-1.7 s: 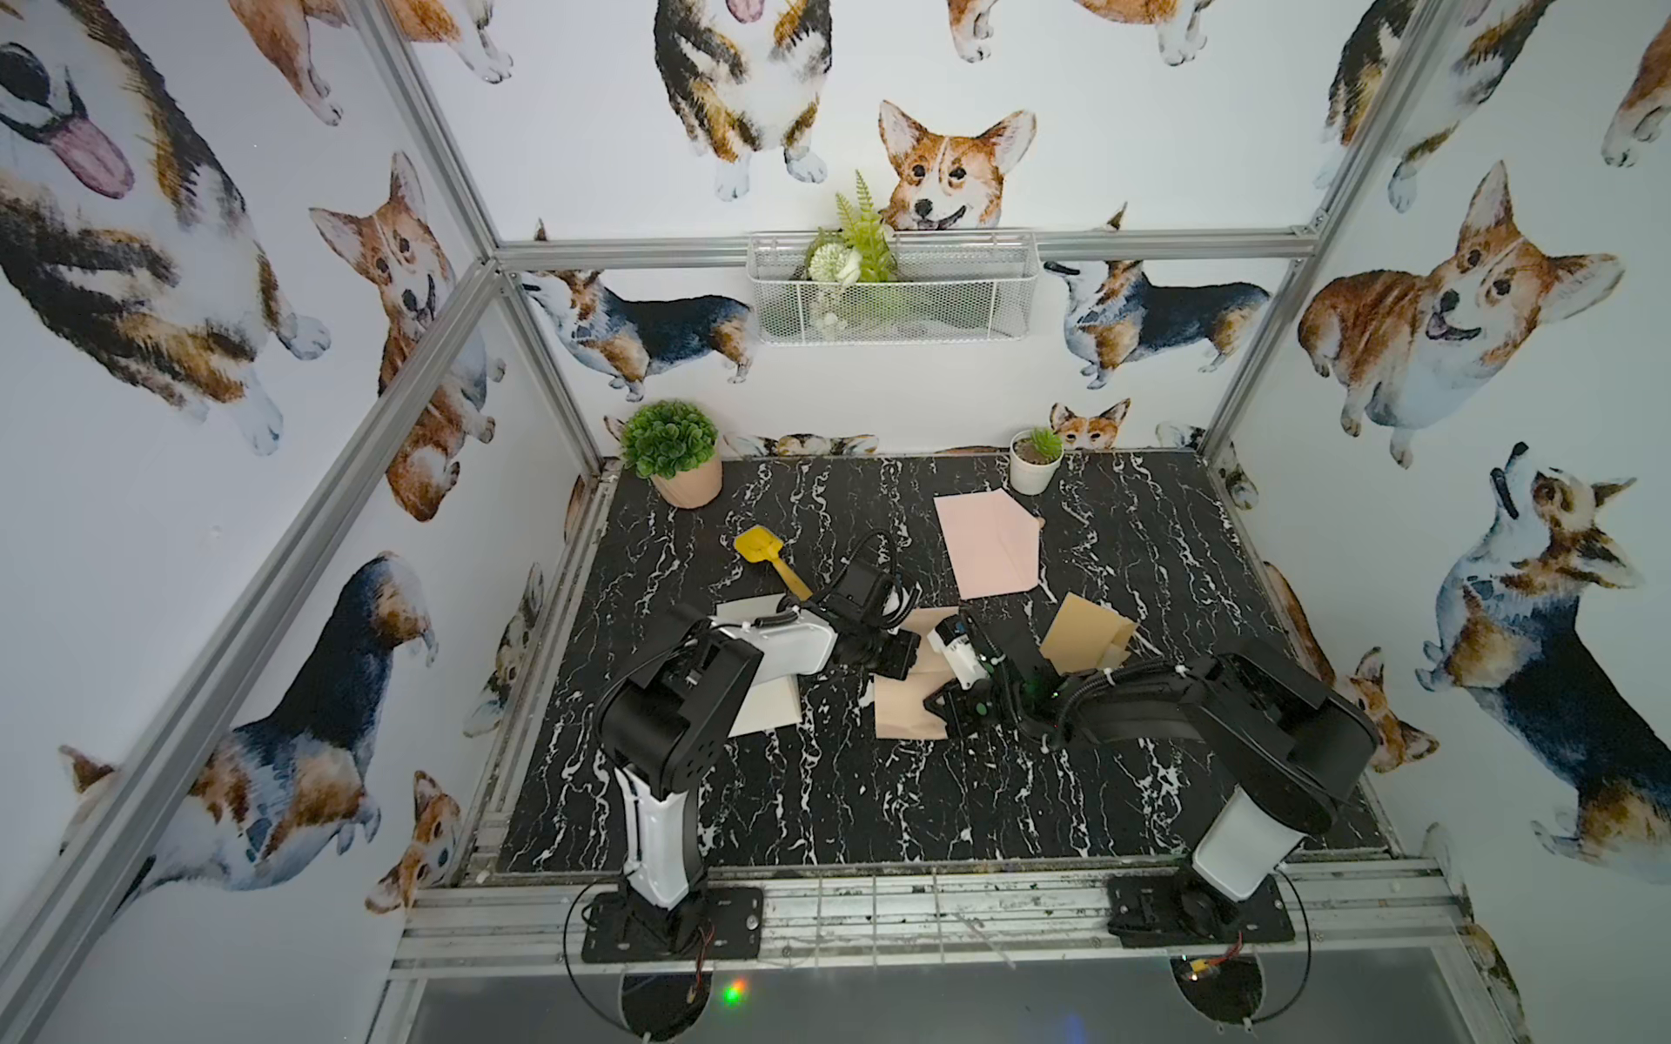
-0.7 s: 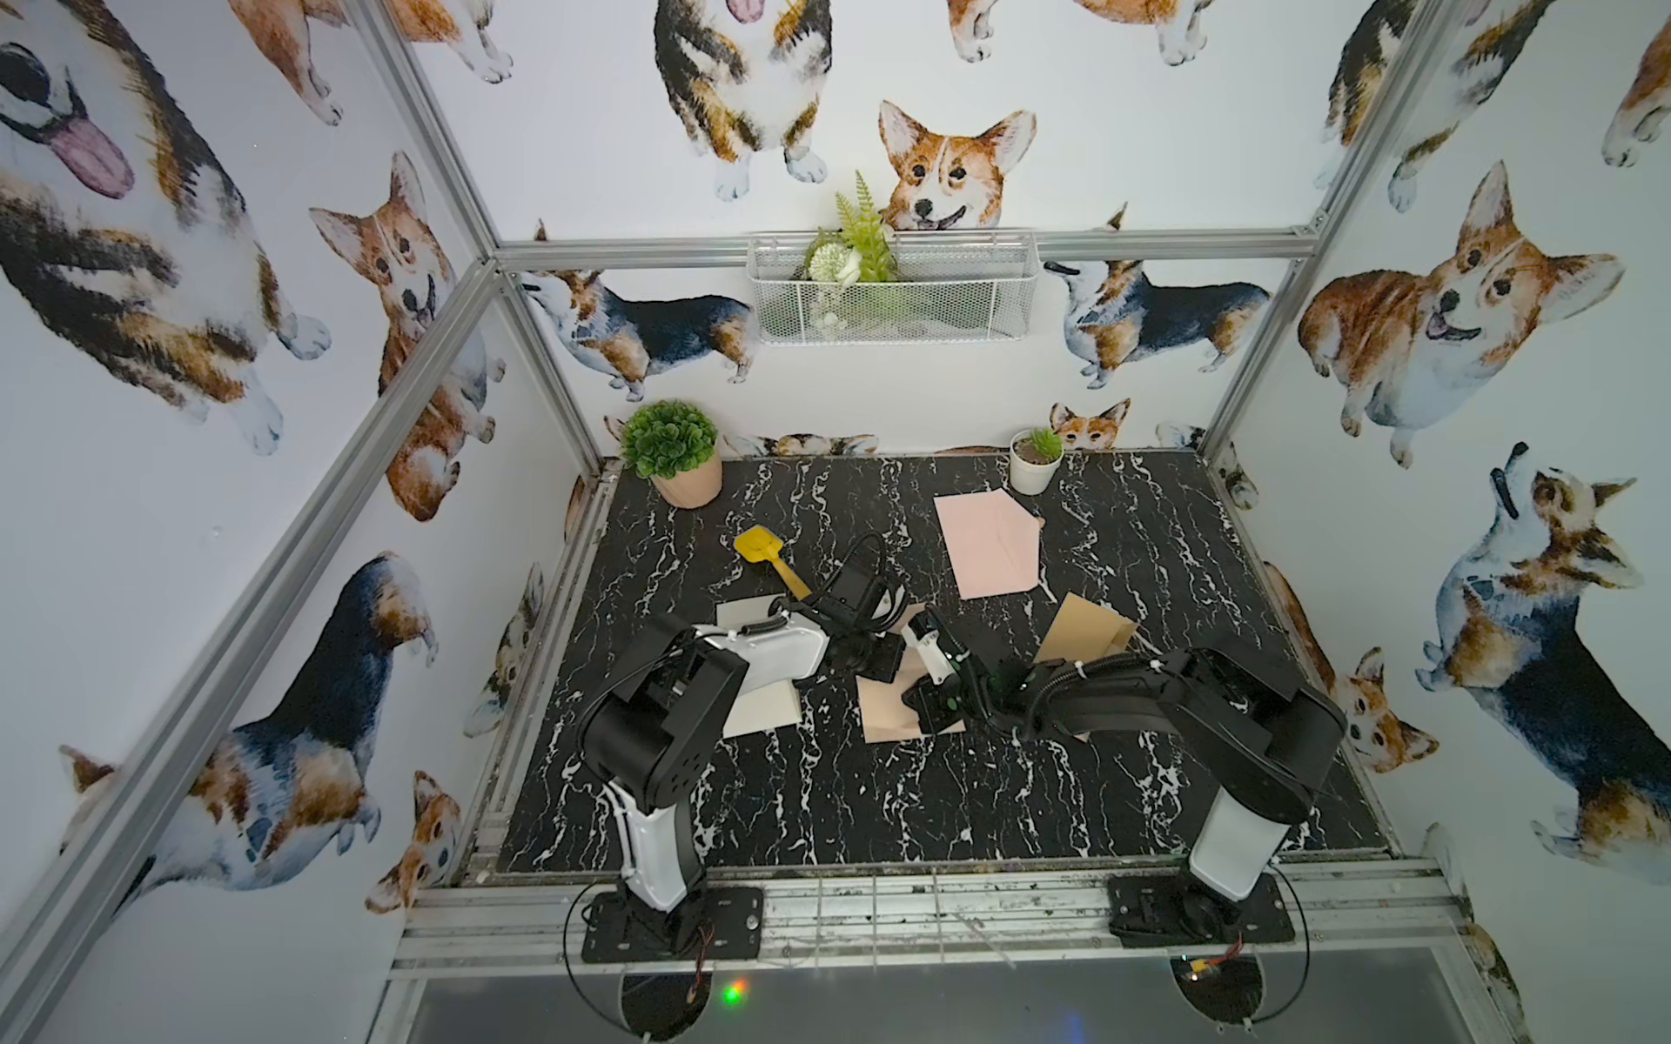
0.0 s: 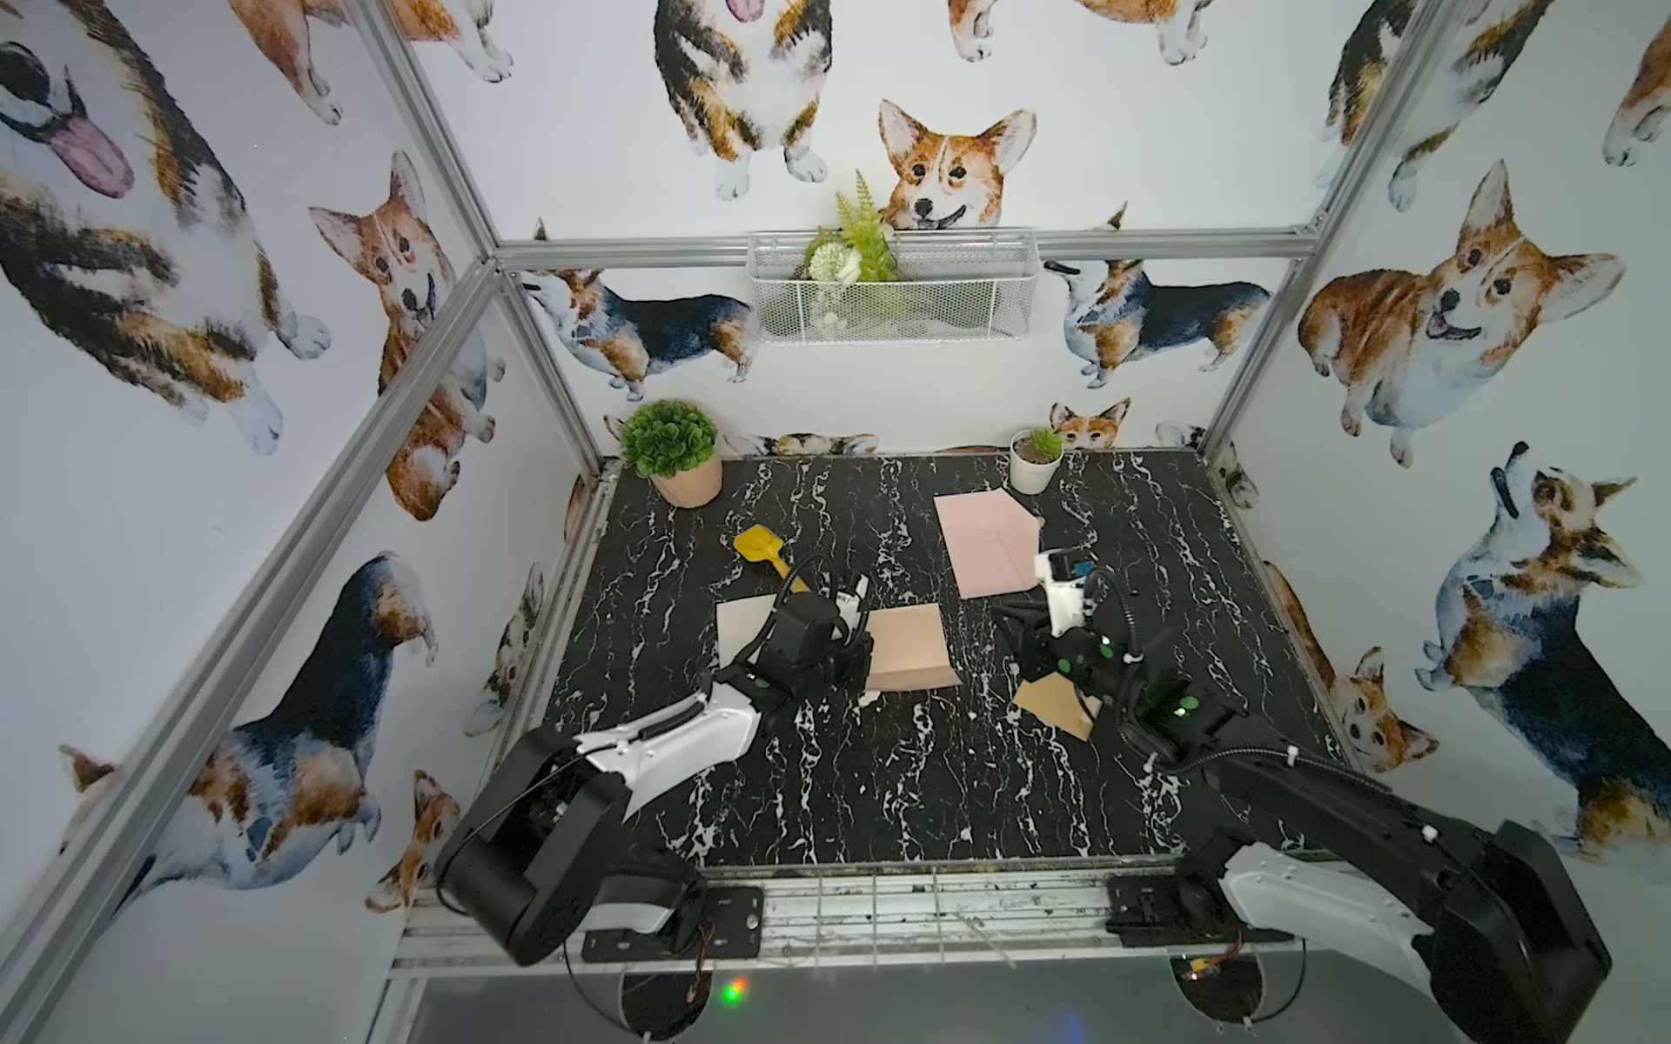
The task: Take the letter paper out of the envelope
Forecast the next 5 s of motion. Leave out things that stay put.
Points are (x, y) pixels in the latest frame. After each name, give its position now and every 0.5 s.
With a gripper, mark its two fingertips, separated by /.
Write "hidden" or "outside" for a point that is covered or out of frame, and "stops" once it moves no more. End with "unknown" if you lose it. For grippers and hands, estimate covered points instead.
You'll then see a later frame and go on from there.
robot's left gripper: (867, 635)/(869, 636) (782, 612)/(830, 624) (724, 607)/(793, 612) (698, 608)/(768, 604) (688, 614)/(759, 606) (694, 609)/(764, 603) (696, 609)/(766, 603) (743, 603)/(802, 610) (864, 625)/(868, 627) (899, 638)/(899, 638) (893, 646)/(894, 646)
robot's right gripper: (994, 611)/(1006, 606) (1124, 603)/(1160, 610) (1128, 631)/(1175, 640) (1110, 620)/(1159, 625) (1110, 622)/(1159, 627) (1112, 630)/(1159, 633) (1106, 632)/(1153, 636) (1045, 621)/(1082, 621) (938, 608)/(939, 608) (923, 677)/(923, 677) (933, 660)/(957, 654)

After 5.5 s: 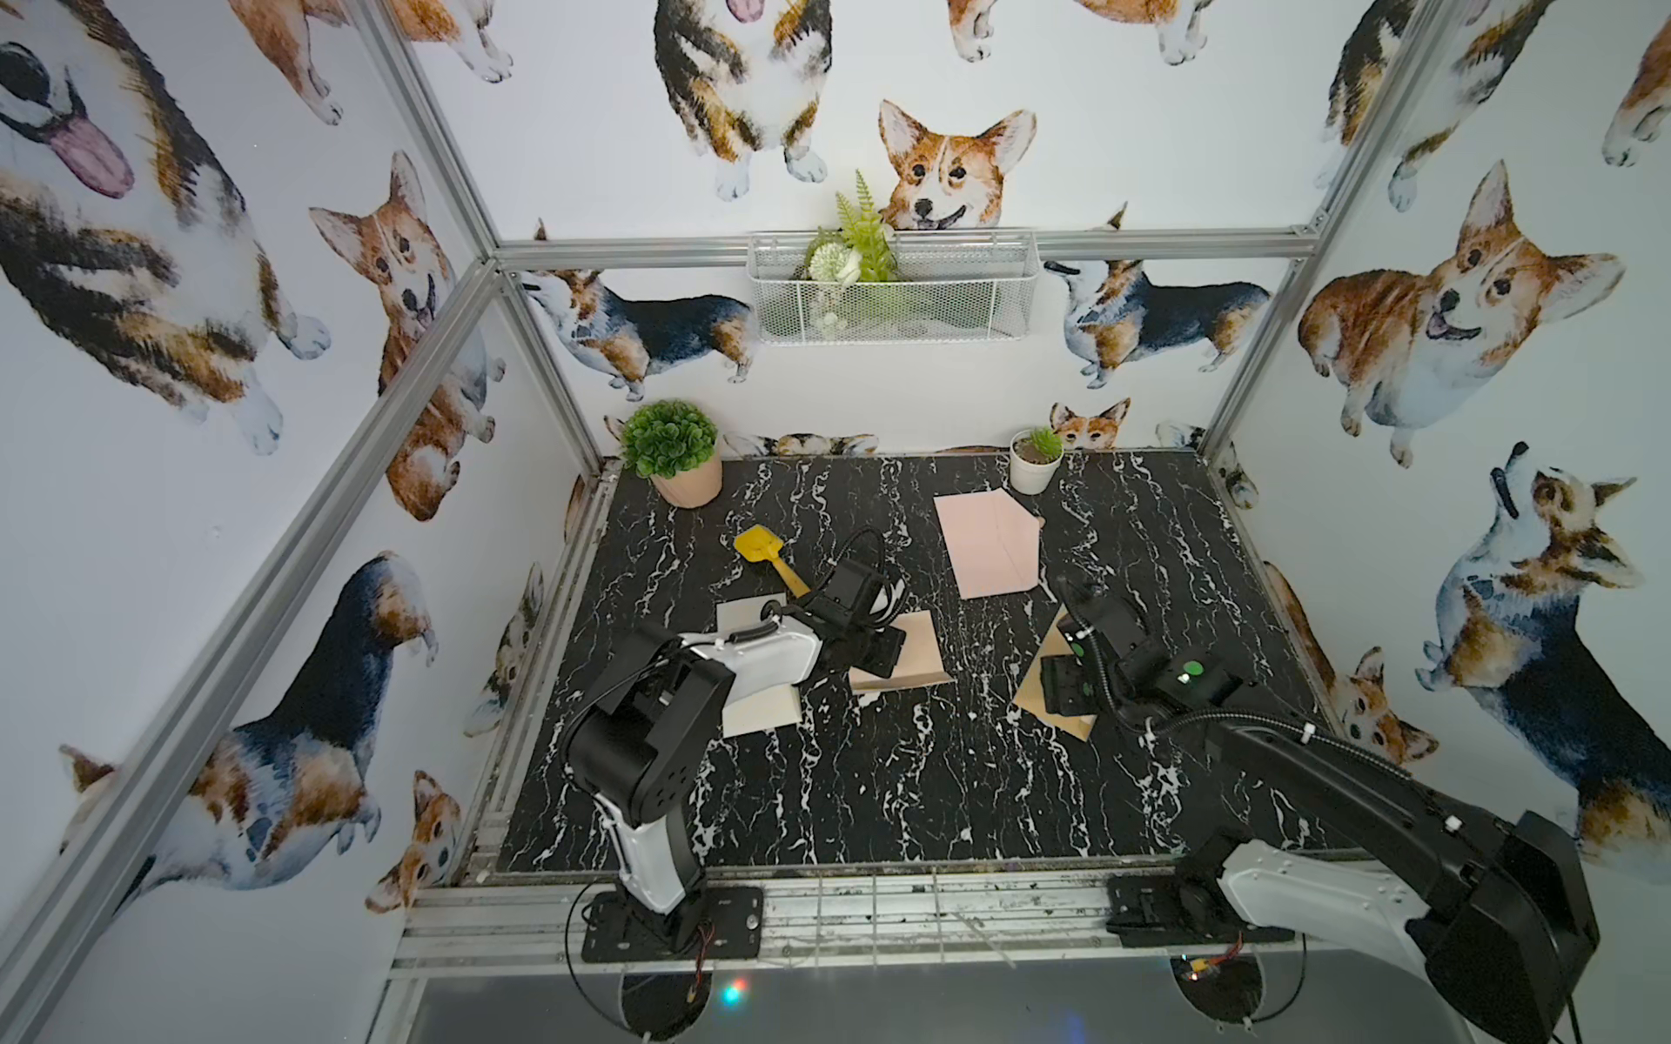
peach envelope: (895, 652) (918, 664) (938, 655) (918, 609) (882, 554) stops
brown kraft envelope: (1070, 666) (1070, 666) (1070, 666) (1070, 666) (1070, 666) (1054, 664) (999, 663) (943, 624) (937, 613) (937, 608) (949, 592)
cream letter paper: hidden hidden (1078, 684) hidden hidden hidden (1002, 668) (948, 632) (943, 623) (943, 619) (952, 605)
robot's left gripper: (895, 647)/(895, 647) (922, 684)/(923, 684) (944, 656)/(944, 657) (902, 610)/(902, 610) (888, 556)/(888, 556) (884, 561)/(905, 559) (893, 635)/(915, 636) (897, 621)/(909, 621) stops
robot's right gripper: (1043, 678)/(1093, 675) (1072, 699)/(1128, 702) (1080, 700)/(1133, 708) (1084, 699)/(1133, 710) (1075, 694)/(1121, 704) (1086, 697)/(1087, 697) (1029, 681)/(1029, 681) (981, 648)/(981, 648) (975, 647)/(975, 647) (979, 646)/(979, 646) (996, 631)/(996, 631)

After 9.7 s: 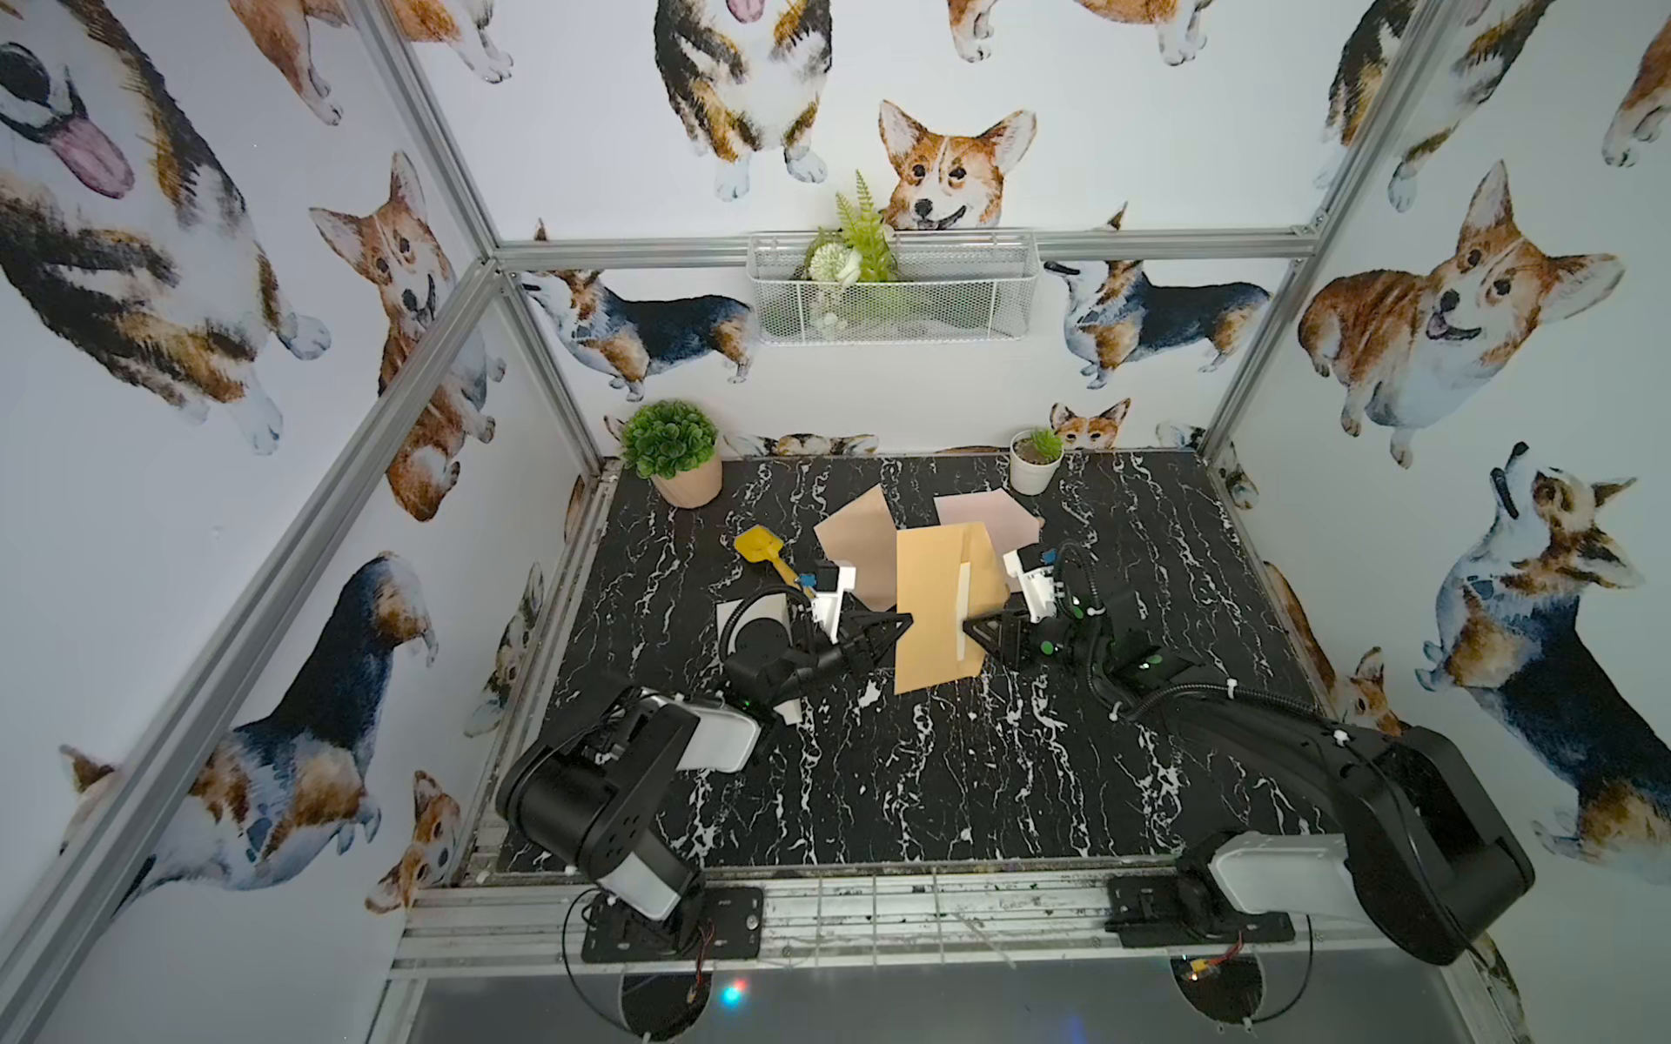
cream letter paper: (940, 619) (942, 619) (944, 620) (945, 621) (943, 619) (944, 617) (949, 617) (953, 623) (962, 632) (983, 633) (997, 639)
robot's right gripper: (966, 625)/(977, 623) (958, 616)/(968, 613) (957, 611)/(962, 609) (964, 618)/(969, 615) (972, 621)/(982, 616) (972, 607)/(981, 605) (970, 601)/(976, 598) (961, 613)/(964, 610) (980, 623)/(980, 622) (990, 632)/(990, 632) (1019, 626)/(1019, 626)

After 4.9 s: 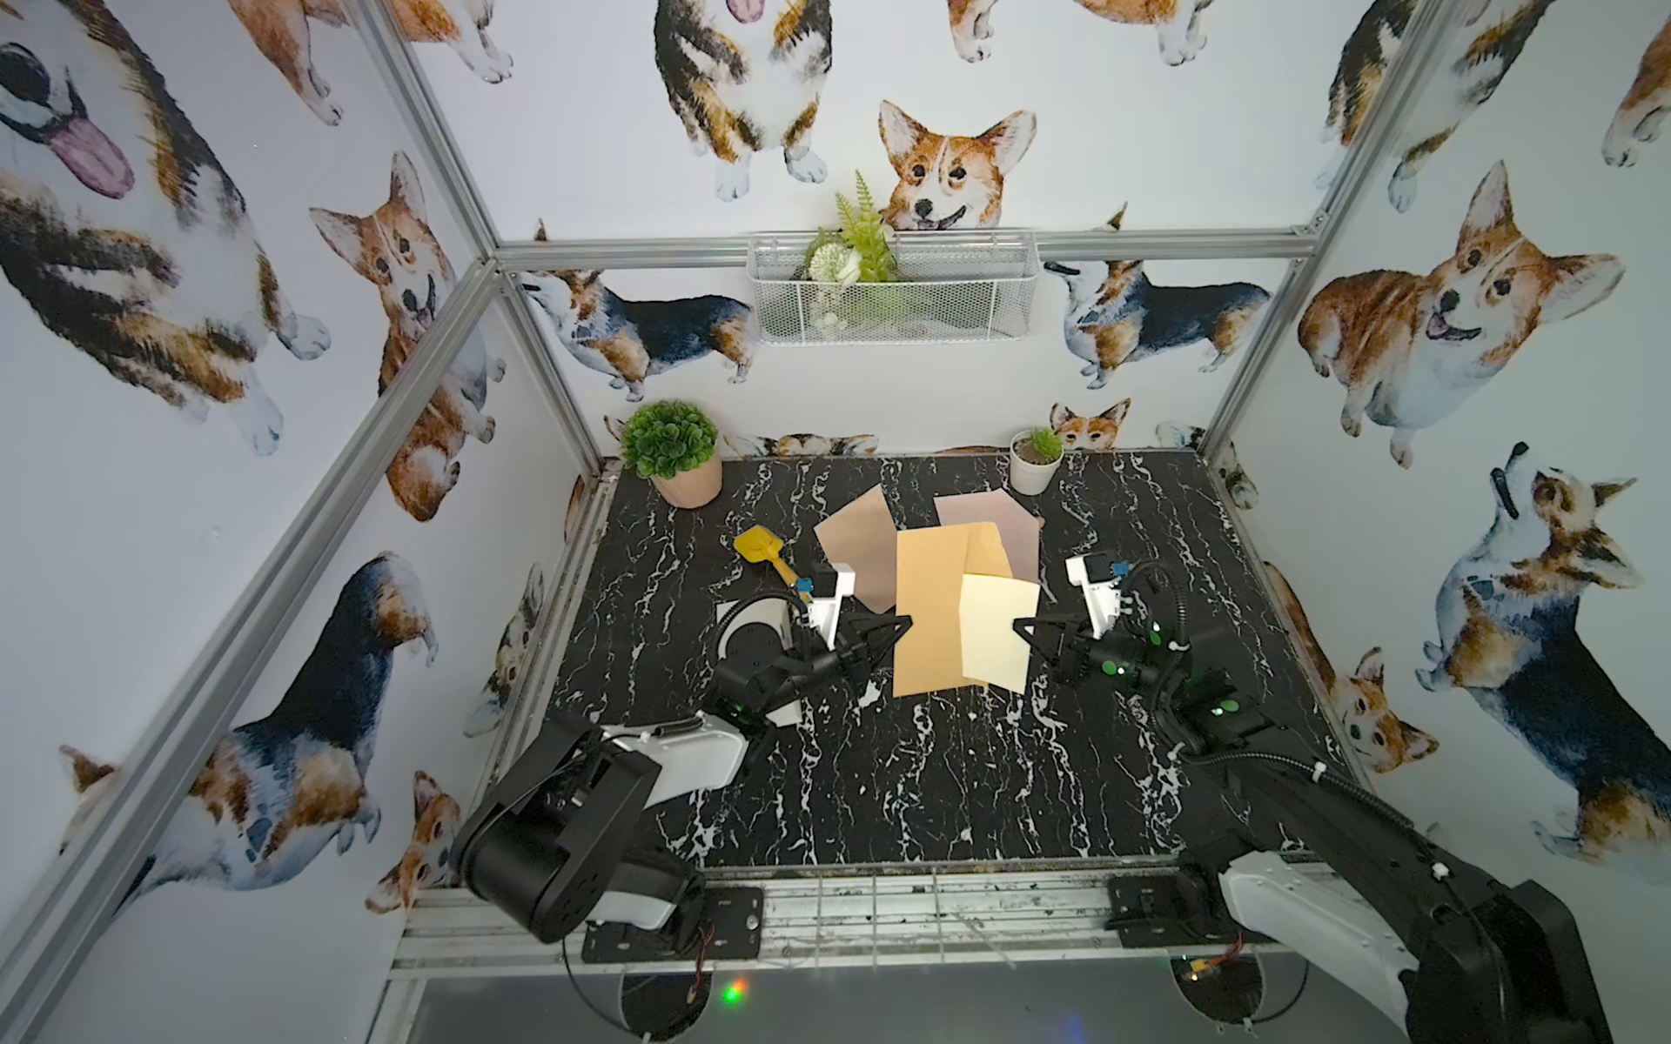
brown kraft envelope: (950, 608) (879, 586) (860, 586) (894, 596) (910, 598) (909, 591) (1005, 552) (1071, 576) (1091, 611) stops
cream letter paper: (995, 634) (1006, 656) (970, 708) (942, 725) stops
robot's left gripper: (908, 619)/(908, 619) (847, 603)/(847, 604) (833, 610)/(833, 610) (857, 614)/(857, 614) (873, 618)/(874, 618) (872, 615)/(872, 615) (846, 606)/(873, 620) (843, 607)/(870, 619) (846, 606)/(872, 617) (848, 604)/(872, 611) (881, 704)/(903, 712)
robot's right gripper: (1016, 624)/(1016, 624) (1028, 622)/(1028, 622) (979, 699)/(979, 699) (968, 664)/(992, 662) (947, 628)/(966, 623) (956, 615)/(956, 615) (1018, 595)/(1018, 595) (1126, 601)/(1126, 601) (1122, 615)/(1130, 631) (1073, 622)/(1090, 634) (977, 691)/(999, 700)

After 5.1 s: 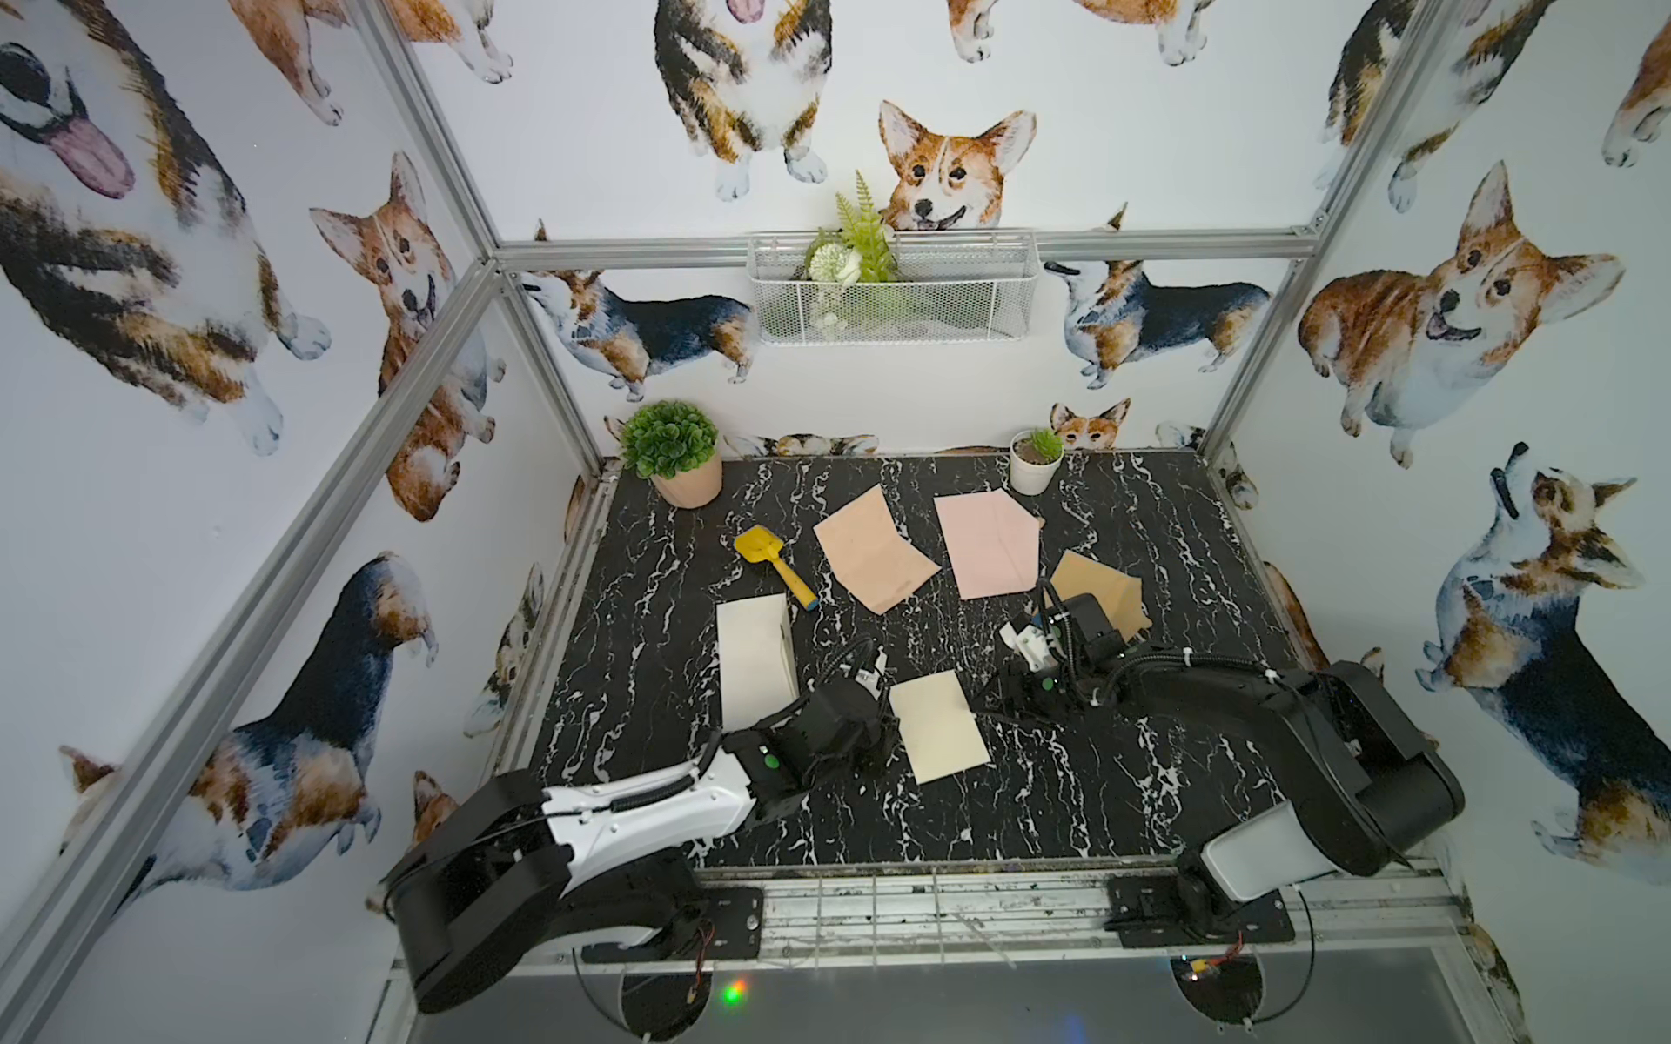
cream letter paper: (937, 726) (943, 726) (930, 723) (934, 724) (927, 730) (922, 731) (909, 723) (898, 723) (882, 726) (864, 730) (845, 734)
robot's left gripper: (876, 713)/(899, 721) (907, 732)/(918, 735) (909, 731)/(920, 734) (898, 734)/(909, 737) (890, 739)/(901, 742) (883, 740)/(893, 744) (870, 743)/(880, 745) (863, 744)/(873, 746) (838, 730)/(857, 733) (809, 743)/(828, 744) (812, 749)/(829, 751)
robot's right gripper: (973, 704)/(995, 712) (961, 720)/(981, 725) (945, 724)/(956, 731) (946, 713)/(959, 720) (936, 723)/(948, 729) (913, 718)/(923, 723) (897, 721)/(907, 727) (885, 724)/(890, 730) (863, 732)/(871, 734) (853, 749)/(862, 750) (844, 744)/(853, 744)

